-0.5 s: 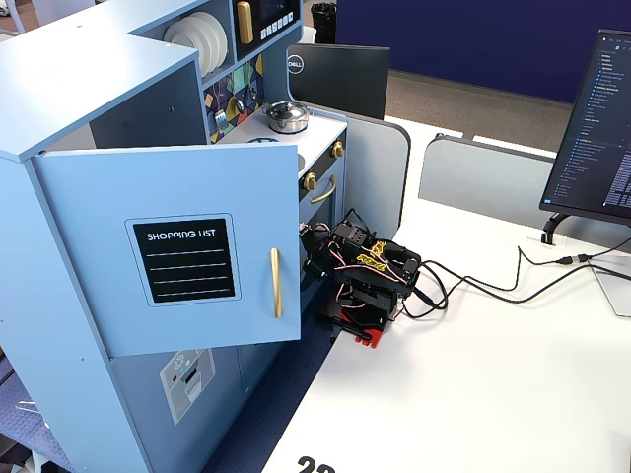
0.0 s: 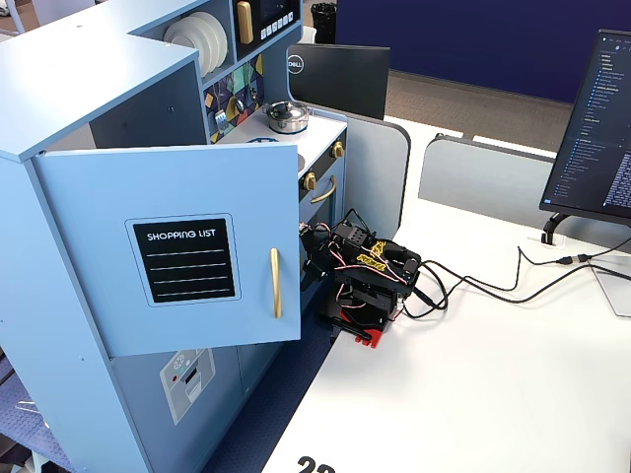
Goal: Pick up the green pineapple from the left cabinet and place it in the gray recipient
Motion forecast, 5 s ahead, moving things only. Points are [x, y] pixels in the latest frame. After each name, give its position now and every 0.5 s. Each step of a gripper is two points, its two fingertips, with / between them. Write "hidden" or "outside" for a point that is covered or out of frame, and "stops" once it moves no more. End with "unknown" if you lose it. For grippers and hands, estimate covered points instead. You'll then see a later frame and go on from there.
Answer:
green toy pineapple: hidden hidden hidden hidden hidden hidden [260, 152] [235, 142] hidden hidden hidden
black robot gripper: [294, 293]/[290, 288] [281, 287]/[276, 277] [267, 281]/[262, 265] [254, 276]/[247, 254] [230, 266]/[226, 253] [258, 268]/[254, 256] [255, 177]/[261, 168] [229, 150]/[237, 141] [243, 171]/[253, 154] [271, 236]/[275, 223] [295, 294]/[291, 289]

